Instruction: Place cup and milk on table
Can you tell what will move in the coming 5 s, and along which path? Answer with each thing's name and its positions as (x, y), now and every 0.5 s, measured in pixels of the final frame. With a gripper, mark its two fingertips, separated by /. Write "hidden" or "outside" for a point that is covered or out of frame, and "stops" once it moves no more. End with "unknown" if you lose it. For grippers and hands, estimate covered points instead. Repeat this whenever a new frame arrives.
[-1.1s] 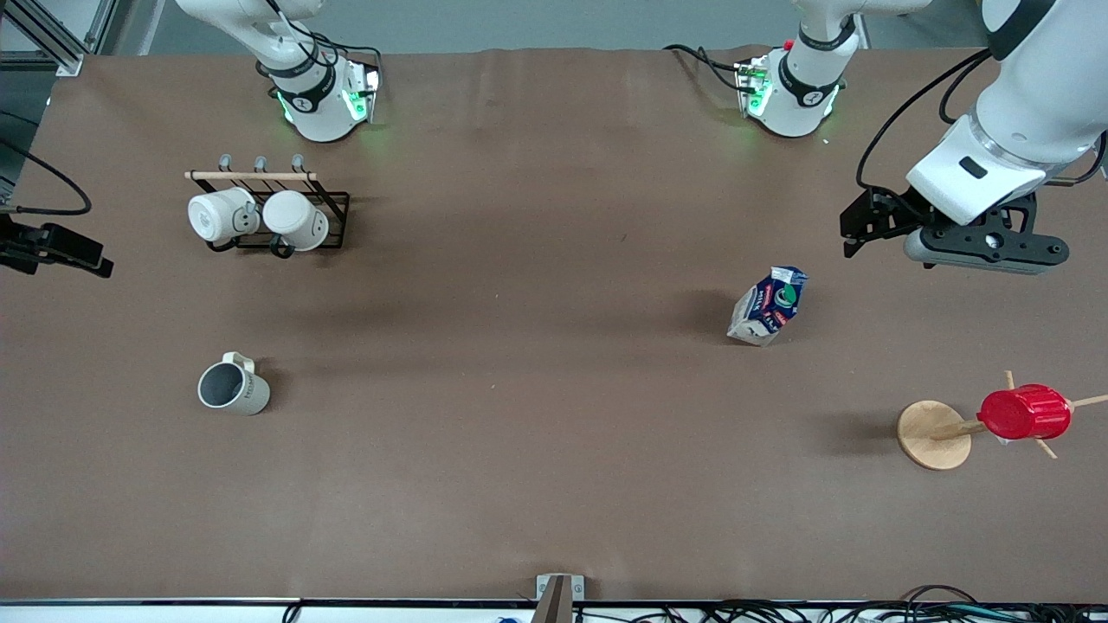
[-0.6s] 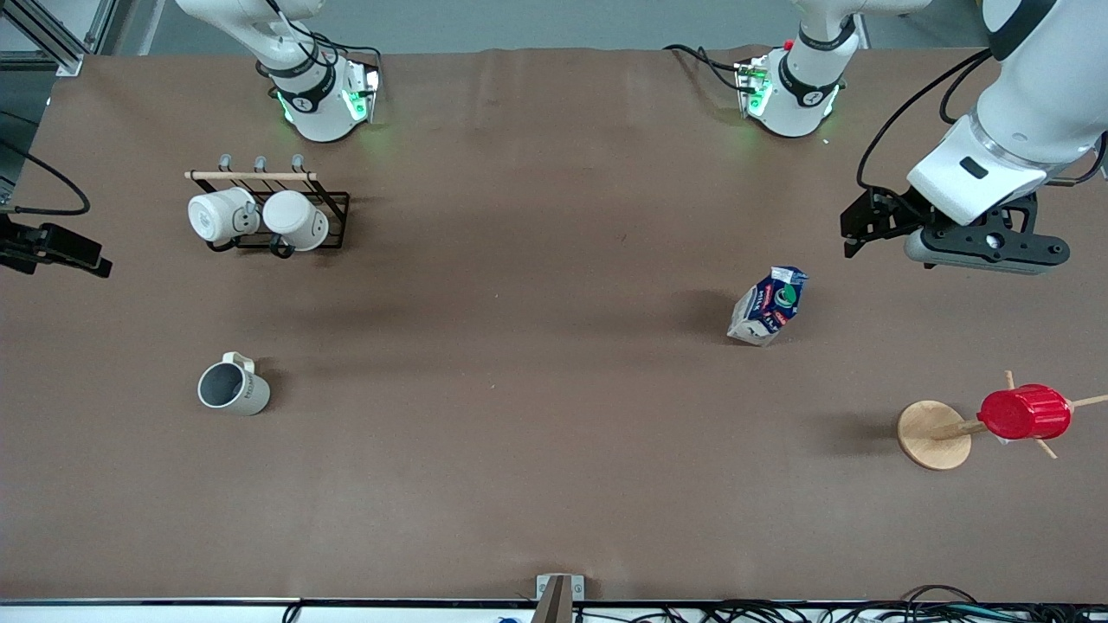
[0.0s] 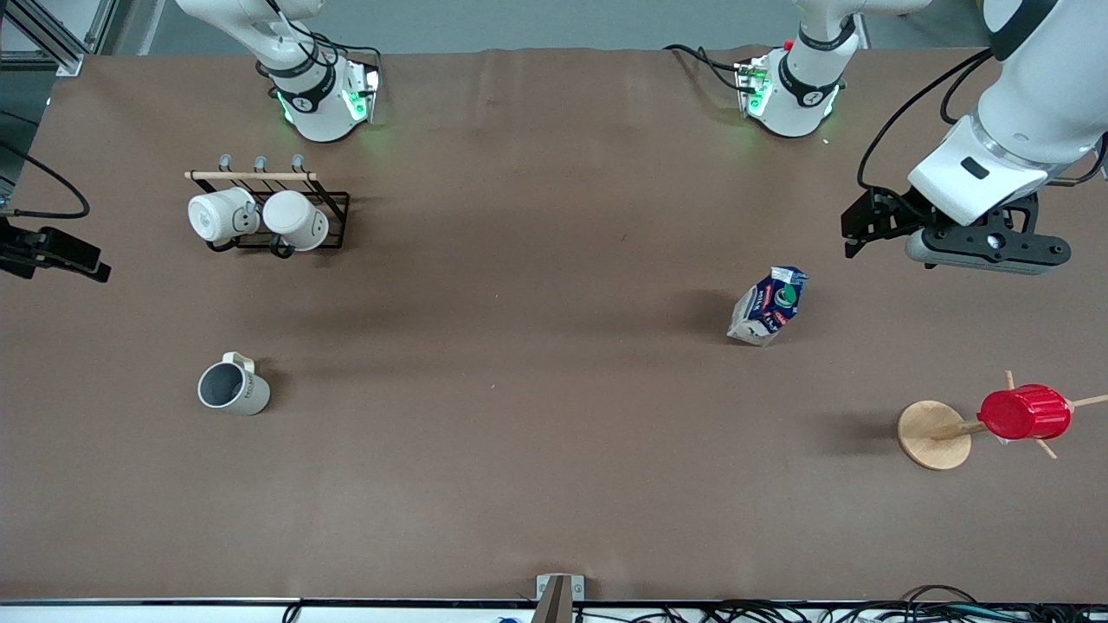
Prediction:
grey mug: (234, 384) (234, 384) (234, 384) (234, 384) (234, 384) (235, 384) (248, 383) (338, 367) (468, 331) (526, 318) (536, 318)
blue and white milk carton: (767, 306) (767, 306) (767, 306) (767, 306) (767, 306) (766, 307) (764, 309) (767, 327) (757, 352) (704, 358) (629, 343)
robot's left gripper: (849, 253)/(920, 263) (841, 263)/(910, 273) (789, 305)/(850, 313) (754, 307)/(808, 312) (746, 312)/(798, 319) (747, 314)/(792, 320) (755, 316)/(780, 319) (764, 323)/(775, 324) (769, 346)/(779, 347) (706, 353)/(715, 354) (620, 340)/(629, 341)
robot's right gripper: (36, 272)/(105, 275) (36, 272)/(105, 276) (87, 307)/(149, 309) (150, 373)/(203, 368) (171, 381)/(217, 376) (202, 388)/(224, 387) (218, 387)/(220, 387) (318, 369)/(320, 369) (456, 323)/(459, 323) (510, 311)/(512, 311) (517, 307)/(523, 309)

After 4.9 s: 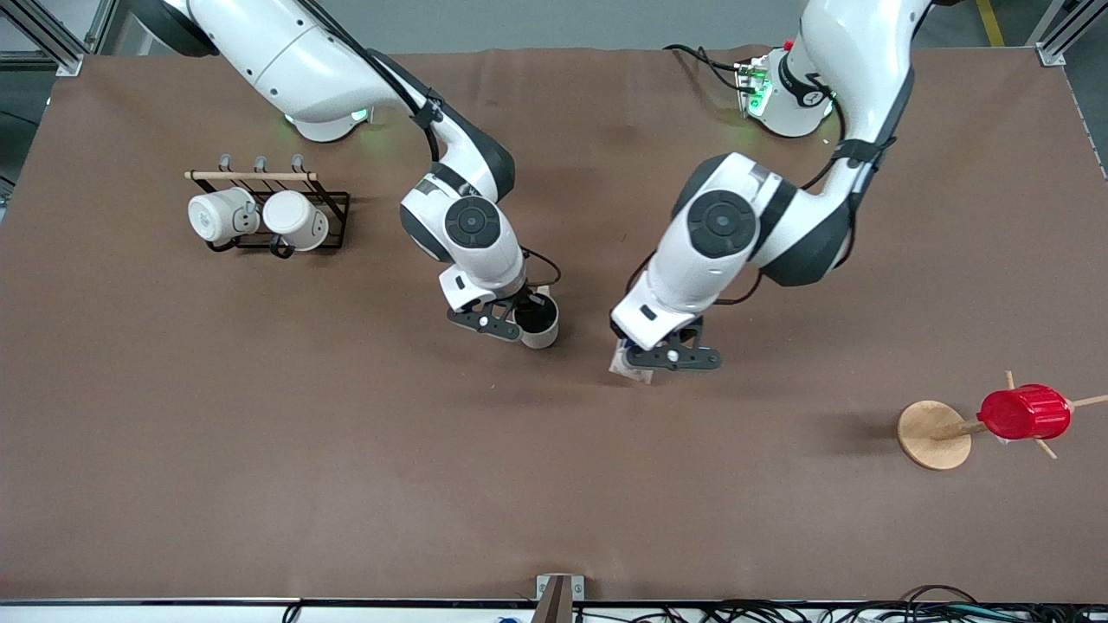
blue and white milk carton: (637, 346) (599, 330) stops
robot's left gripper: (633, 343)/(642, 343) (591, 332)/(600, 332) (578, 332)/(586, 331) (576, 331)/(585, 331) (568, 331)/(594, 330) (580, 341)/(634, 338) (679, 344)/(736, 345) (766, 323)/(828, 329) (788, 323)/(853, 331) (816, 307)/(885, 314) (849, 288)/(919, 294)
robot's right gripper: (516, 308)/(521, 310) (500, 309)/(525, 317) (373, 313)/(423, 331) (152, 295)/(215, 303) (18, 260)/(89, 259) (20, 259)/(92, 258) (23, 260)/(94, 259) stops

